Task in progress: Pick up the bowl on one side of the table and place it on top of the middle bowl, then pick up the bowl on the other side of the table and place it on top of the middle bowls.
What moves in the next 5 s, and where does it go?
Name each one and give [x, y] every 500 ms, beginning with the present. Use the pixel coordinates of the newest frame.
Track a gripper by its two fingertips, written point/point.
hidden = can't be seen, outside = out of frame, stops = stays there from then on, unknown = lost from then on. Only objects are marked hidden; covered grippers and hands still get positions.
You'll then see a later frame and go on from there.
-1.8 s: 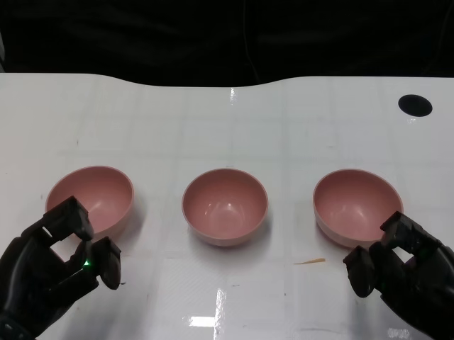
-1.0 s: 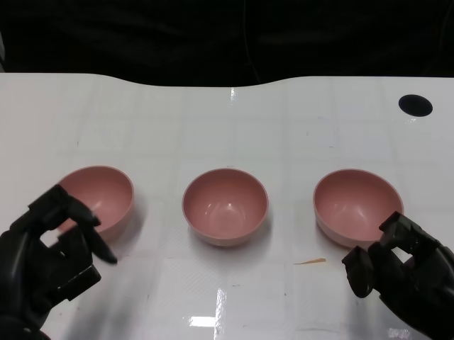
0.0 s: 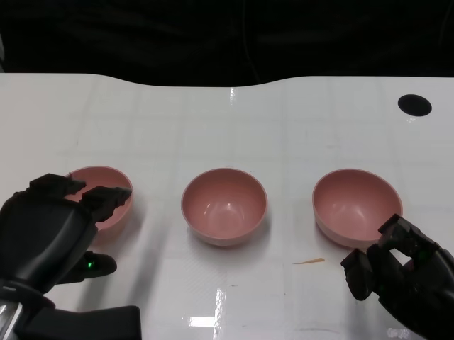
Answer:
pink bowl: [90, 203] [90, 203] [90, 203] [90, 203] [90, 203] [90, 200] [91, 199] [96, 191] [99, 171] [127, 139] [169, 143]
left gripper: [116, 266]/[131, 192] [109, 263]/[124, 197] [104, 259]/[119, 198] [103, 260]/[118, 207] [99, 256]/[116, 217] [96, 246]/[111, 218] [98, 246]/[111, 218] [97, 237]/[107, 212] [92, 219]/[104, 195] [105, 189]/[122, 163] [139, 189]/[160, 166]

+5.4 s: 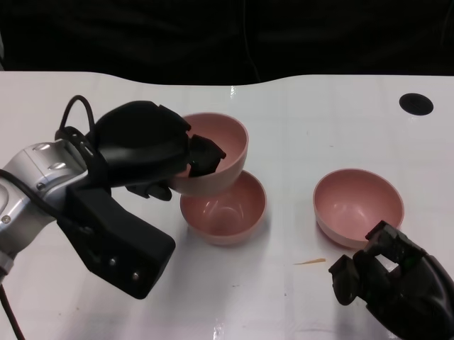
pink bowl: [204, 154] [212, 178] [217, 181] [225, 184] [231, 189] [228, 193] [225, 196] [228, 203] stops
left gripper: [170, 196]/[194, 176] [180, 216]/[205, 195] [186, 218]/[210, 200] [194, 222]/[217, 205] [199, 226]/[224, 209] [198, 229]/[222, 211] [199, 230]/[227, 207] [209, 233]/[250, 199] [211, 237]/[254, 193] [209, 244]/[252, 194] [208, 252]/[250, 197]
right gripper: [358, 254]/[345, 304] [352, 256]/[338, 305] [347, 257]/[333, 306] [343, 257]/[328, 307] [339, 257]/[325, 307] [340, 256]/[326, 307] [343, 257]/[328, 308] [343, 258]/[328, 309] stops

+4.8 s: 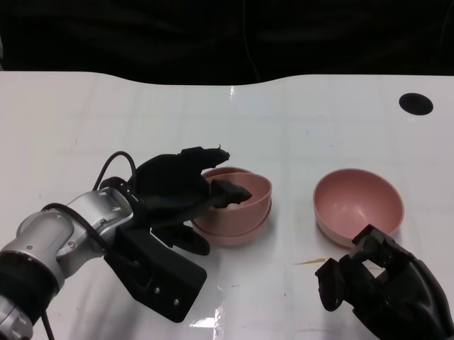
left gripper: [209, 251]/[251, 196] [207, 254]/[248, 198] [209, 244]/[252, 188] [206, 215]/[233, 178] [153, 251]/[142, 203] [130, 311]/[108, 260] [128, 324]/[108, 273] [128, 318]/[109, 269] [127, 314]/[108, 266] [126, 310]/[106, 262] [127, 310]/[107, 262]
right gripper: [344, 259]/[331, 310] [346, 259]/[333, 311] [348, 259]/[335, 311] [352, 259]/[340, 310] [358, 259]/[346, 310] [364, 257]/[350, 300] [383, 253]/[359, 249] [360, 266]/[334, 203] [354, 269]/[328, 209] [348, 272]/[322, 215] [357, 263]/[333, 208]

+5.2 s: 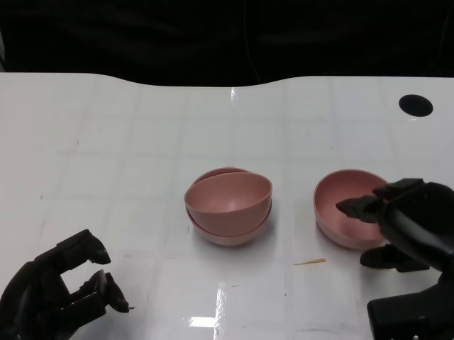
pink bowl: [358, 208] [356, 207] [352, 204] [341, 199] [334, 194] [334, 193] [328, 176] [317, 145] [296, 120] [256, 121] [216, 123]
left gripper: [127, 310]/[108, 262] [129, 310]/[109, 262] [131, 309]/[110, 261] [132, 308]/[113, 260] [134, 308]/[114, 259] [134, 309]/[114, 261] [133, 311]/[114, 261] [134, 311]/[115, 261] [135, 310]/[117, 261] stops
right gripper: [361, 260]/[337, 205] [349, 258]/[326, 208] [338, 255]/[318, 210] [331, 245]/[321, 213] [325, 237]/[325, 214] [323, 233]/[324, 211] [319, 218]/[319, 194] [311, 191]/[310, 166] [293, 169]/[290, 144] [262, 173]/[253, 150] [231, 176]/[217, 155]

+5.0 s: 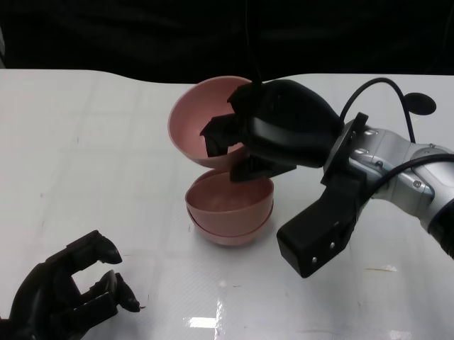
pink bowl: [216, 123] [211, 152] [216, 168] [230, 172] [235, 174] [229, 175] [233, 181] [232, 182] [230, 186] stops
right gripper: [231, 176]/[217, 155] [228, 205]/[214, 187] [236, 222]/[222, 205] [246, 224]/[234, 206] [249, 225]/[237, 207] [244, 225]/[231, 207] [248, 228]/[233, 210] [246, 230]/[232, 212] [246, 235]/[221, 215] [254, 239]/[216, 196] [265, 242]/[212, 173]

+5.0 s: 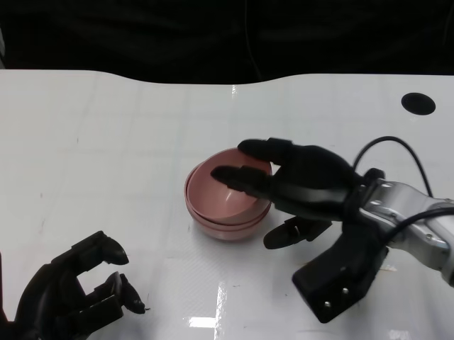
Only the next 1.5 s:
right gripper: [265, 242]/[212, 173] [318, 219]/[288, 173] [352, 217]/[338, 203] [359, 245]/[348, 277]

